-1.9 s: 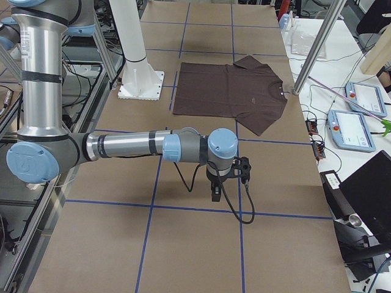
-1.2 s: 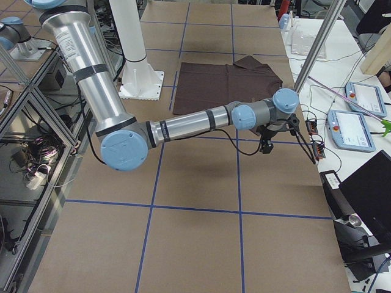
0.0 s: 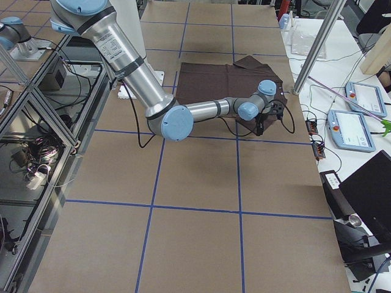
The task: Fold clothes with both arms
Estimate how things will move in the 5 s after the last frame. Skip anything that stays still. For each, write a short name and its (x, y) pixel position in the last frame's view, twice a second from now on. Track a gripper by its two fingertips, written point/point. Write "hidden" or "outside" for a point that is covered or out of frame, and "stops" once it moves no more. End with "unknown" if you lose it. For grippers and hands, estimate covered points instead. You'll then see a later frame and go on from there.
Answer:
robot's left gripper: outside/(240, 4) outside/(240, 4) outside/(240, 4) outside/(240, 4) outside/(241, 3) outside/(241, 3) outside/(241, 3) outside/(242, 3) (246, 14)/(245, 19) (247, 37)/(247, 43) (247, 51)/(248, 58)
robot's right gripper: (257, 123)/(258, 135) (257, 126)/(258, 138) (255, 128)/(257, 139) (255, 131)/(256, 138) (257, 131)/(257, 131) (263, 111)/(263, 112) (261, 95)/(261, 95) (259, 90)/(261, 97) (254, 90)/(256, 101) (243, 97)/(245, 111) (242, 99)/(244, 113)

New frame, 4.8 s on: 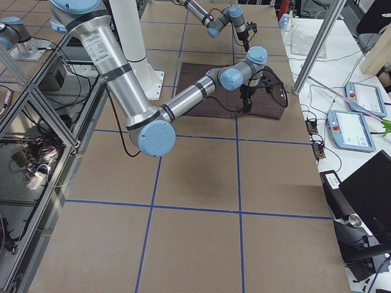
robot's left gripper: (248, 48)/(249, 54) (247, 54)/(248, 61) (247, 54)/(249, 60) (249, 56)/(249, 59) (249, 58)/(250, 59) (253, 57)/(253, 57) (254, 60)/(254, 60) (251, 72)/(251, 72) (250, 72)/(252, 76) (244, 60)/(246, 67) (236, 45)/(236, 51)
robot's right gripper: (242, 99)/(244, 113) (242, 99)/(244, 112) (241, 99)/(244, 112) (241, 99)/(243, 113) (241, 100)/(243, 113) (241, 100)/(244, 114) (242, 100)/(245, 113) (243, 100)/(245, 114) (243, 100)/(245, 114) (228, 101)/(228, 114) (195, 103)/(193, 116)

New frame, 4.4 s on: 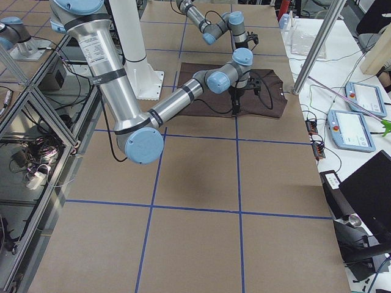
robot's left gripper: (245, 63)/(247, 69) (236, 47)/(236, 53) (235, 41)/(234, 47) (235, 39)/(235, 45) (236, 39)/(235, 45) (236, 39)/(235, 45) (236, 39)/(235, 45) (235, 39)/(235, 45) (216, 42)/(218, 47) (191, 57)/(195, 62) (184, 59)/(188, 64)
robot's right gripper: (232, 100)/(233, 114) (199, 103)/(196, 115) (181, 105)/(178, 117) (178, 108)/(175, 119) (178, 109)/(175, 118) (177, 109)/(175, 118) (175, 112)/(174, 115) (174, 110)/(174, 110) (177, 102)/(176, 102) (179, 97)/(179, 98) (179, 97)/(179, 97)

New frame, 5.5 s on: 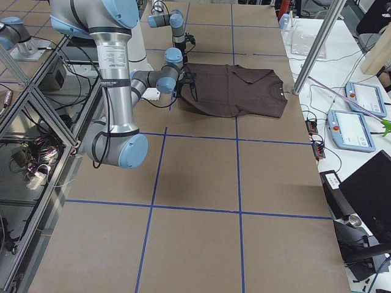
dark brown T-shirt: (231, 90) (231, 90) (230, 90) (230, 89) (228, 89) (222, 89) (217, 89) (223, 89) (229, 89) (232, 89) (234, 89)
robot's left gripper: (182, 61)/(185, 66) (181, 62)/(184, 67) (182, 63)/(184, 66) (182, 64)/(183, 64) (179, 57)/(179, 57) (166, 50)/(166, 50) (172, 46)/(172, 47) (195, 44)/(195, 44) (219, 47)/(219, 47) (238, 51)/(238, 51) (246, 54)/(246, 54)
robot's right gripper: (179, 97)/(179, 97) (180, 96)/(180, 97) (180, 96)/(180, 96) (180, 96)/(180, 97) (175, 94)/(175, 94) (160, 89)/(160, 89) (172, 88)/(172, 88) (204, 90)/(204, 91) (231, 96)/(231, 96) (249, 103)/(249, 103) (257, 104)/(257, 105)

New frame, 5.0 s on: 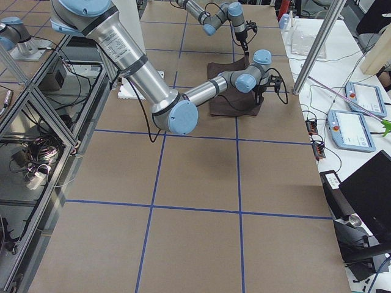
dark brown T-shirt: (234, 89) (234, 90) (234, 90) (235, 90) (235, 90) (235, 90) (232, 92) (216, 99) (204, 103) (197, 105) (190, 107)
robot's left gripper: (246, 54)/(246, 54) (249, 57)/(249, 57) (249, 53)/(252, 58) (249, 50)/(253, 56) (249, 49)/(253, 54) (249, 48)/(253, 54) (249, 48)/(253, 54) (249, 48)/(253, 53) (247, 48)/(251, 53) (226, 58)/(230, 64) (201, 68)/(206, 73)
robot's right gripper: (257, 104)/(257, 105) (258, 103)/(258, 103) (256, 97)/(256, 105) (232, 100)/(232, 112) (216, 107)/(215, 119) (211, 109)/(211, 117) (211, 113)/(211, 113) (185, 112)/(185, 113) (153, 107)/(153, 107) (167, 95)/(165, 104) (190, 83)/(186, 98)

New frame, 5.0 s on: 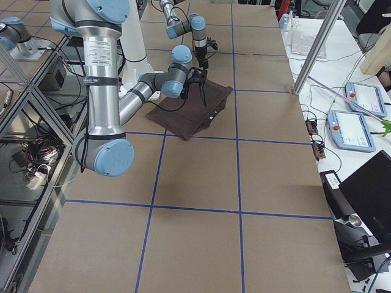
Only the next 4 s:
dark brown T-shirt: (190, 107) (190, 106) (190, 106) (190, 106) (199, 99) (208, 92) (215, 88) (218, 88) (222, 88)
robot's left gripper: (202, 68)/(206, 73) (191, 70)/(196, 76) (190, 73)/(194, 77) (192, 76)/(192, 76) (198, 73)/(198, 73) (218, 64)/(218, 64) (242, 64)/(242, 65) (254, 71)/(255, 72) (261, 60)/(264, 64)
robot's right gripper: (190, 83)/(186, 98) (196, 83)/(192, 97) (196, 83)/(192, 98) (196, 83)/(192, 98) (197, 84)/(193, 98) (197, 84)/(193, 98) (197, 84)/(193, 98) (198, 85)/(193, 100) (198, 89)/(193, 103)

